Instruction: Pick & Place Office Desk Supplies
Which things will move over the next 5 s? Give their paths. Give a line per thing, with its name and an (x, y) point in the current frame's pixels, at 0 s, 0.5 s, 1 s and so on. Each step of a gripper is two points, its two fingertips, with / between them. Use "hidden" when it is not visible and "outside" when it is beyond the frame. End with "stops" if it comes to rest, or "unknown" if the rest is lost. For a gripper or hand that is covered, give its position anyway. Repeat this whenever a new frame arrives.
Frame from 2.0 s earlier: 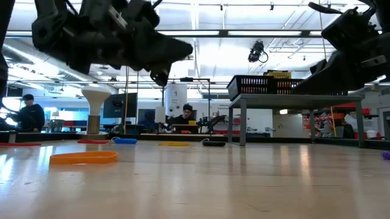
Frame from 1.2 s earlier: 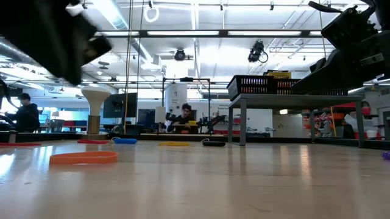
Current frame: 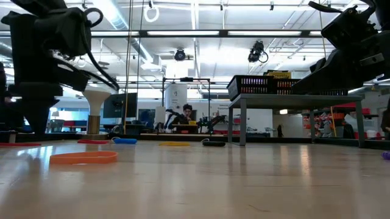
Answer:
red rubber band: (17, 144) (25, 141) (32, 138) (85, 129) (149, 119) (213, 109) (233, 87) (243, 62) (252, 38) hidden hidden
robot's left gripper: (38, 133)/(39, 135) (28, 145)/(28, 148) (55, 133)/(55, 133) (142, 77)/(142, 77) (204, 74)/(204, 74) (232, 64)/(232, 64) (236, 61)/(236, 61) (203, 57)/(203, 52) (166, 73)/(166, 70) stops
robot's right gripper: (294, 87)/(292, 87) (294, 87)/(292, 87) (293, 84)/(291, 85) (291, 78)/(290, 79) (290, 77)/(288, 79) (255, 88)/(252, 91) (225, 98)/(226, 99) (231, 95)/(231, 95) (245, 23)/(246, 23) (244, 44)/(244, 44) (242, 81)/(243, 81)

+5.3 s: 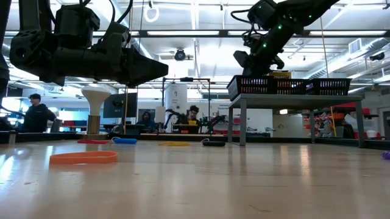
robot's left gripper: (168, 72)/(168, 68) (170, 70)/(171, 66) (170, 71)/(171, 67) (170, 71)/(171, 67) (170, 72)/(171, 68) (170, 74)/(171, 71) (170, 102)/(171, 100) (171, 112)/(170, 111) (79, 103)/(56, 94) outside outside
robot's right gripper: (242, 80)/(247, 80) (241, 67)/(252, 70) (240, 78)/(251, 82) (242, 75)/(250, 74) (238, 63)/(243, 55) (251, 54)/(252, 52) (265, 74)/(264, 74) (272, 86)/(272, 86) (269, 82)/(269, 82) (261, 66)/(261, 67) (260, 75)/(260, 75)

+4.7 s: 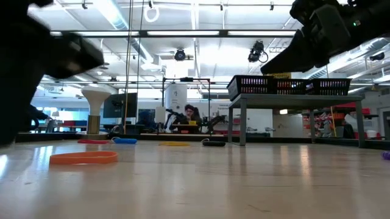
green coiled hair tie: hidden hidden (66, 162) (127, 138) (202, 108) (218, 103) (218, 104) (218, 103) (234, 81) (274, 57) (306, 56)
orange rubber band: (83, 158) (83, 158) (83, 158) (122, 156) (170, 154) (180, 154) stops
robot's left gripper: (1, 145)/outside outside (38, 149)/(35, 150) (203, 108)/(203, 108) (210, 99)/(210, 99) (210, 100)/(210, 100) (210, 99)/(211, 99) (210, 101)/(210, 101) (200, 73)/(204, 71) (167, 60)/(169, 55) (166, 59)/(167, 54)
robot's right gripper: (262, 69)/(262, 70) (260, 77)/(260, 77) (260, 76)/(260, 77) (260, 77)/(260, 77) (244, 93)/(246, 96) (228, 88)/(232, 96) (225, 90)/(229, 97) (219, 98)/(221, 102) (229, 76)/(229, 77) (276, 37)/(277, 37) (310, 55)/(311, 54)

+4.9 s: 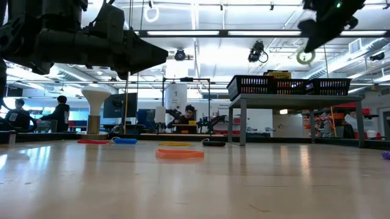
orange rubber band: (180, 154) (180, 154) (180, 154) (180, 154) (180, 154) (180, 154) (180, 154) (180, 154) (182, 148) (196, 121) (210, 93)
robot's left gripper: (166, 59)/(167, 54) (166, 60)/(168, 55) (166, 62)/(167, 58) (166, 62)/(168, 58) (166, 63)/(168, 58) (170, 70)/(172, 66) (194, 78)/(194, 74) (168, 119)/(167, 118) (170, 143)/(170, 145) (156, 140)/(156, 140) (204, 72)/(204, 72)
robot's right gripper: (305, 51)/(306, 50) (314, 67)/(316, 66) (313, 82)/(319, 77) (316, 70)/(318, 69) (301, 70)/(301, 70) (291, 49)/(291, 49) (295, 71)/(294, 71) (291, 84)/(291, 84) stops

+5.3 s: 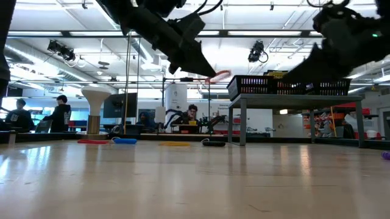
orange rubber band: (218, 77) (222, 82) (230, 74) (240, 76) (248, 69) (249, 69) (249, 75) hidden hidden hidden hidden
robot's left gripper: (213, 74)/(213, 74) (224, 75)/(224, 75) (228, 68)/(228, 68) (219, 63)/(221, 61) (195, 55)/(197, 52) (178, 54)/(179, 51) (178, 55)/(179, 51) (178, 57)/(179, 53) (178, 60)/(178, 56) (178, 64)/(178, 60) (174, 88)/(175, 86)
robot's right gripper: (283, 80)/(283, 81) (243, 73)/(247, 82) (234, 66)/(236, 74) (235, 71)/(235, 72) (243, 57)/(243, 57) (249, 43)/(249, 43) (246, 75)/(248, 75) (244, 69)/(254, 68) (263, 49)/(264, 49) (264, 62)/(264, 62) (255, 96)/(255, 96)

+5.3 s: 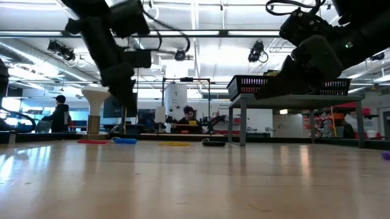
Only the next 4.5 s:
blue USB flash drive: (125, 141) (125, 141) (125, 141) (152, 125) (200, 141) (212, 146) (213, 148) (213, 148) (213, 148) (235, 109)
robot's left gripper: (138, 113)/(138, 113) (127, 131)/(127, 133) (123, 143)/(122, 144) (147, 128)/(147, 127) (195, 143)/(195, 142) (204, 133)/(203, 131) (175, 131)/(172, 131) (158, 79)/(158, 78) stops
robot's right gripper: (255, 96)/(255, 96) (255, 94)/(255, 95) (254, 94)/(254, 94) (254, 94)/(254, 94) (254, 93)/(254, 94) (255, 95)/(255, 95) (250, 97)/(251, 98) (219, 138)/(225, 135) (216, 151)/(220, 149) (236, 122)/(237, 121)

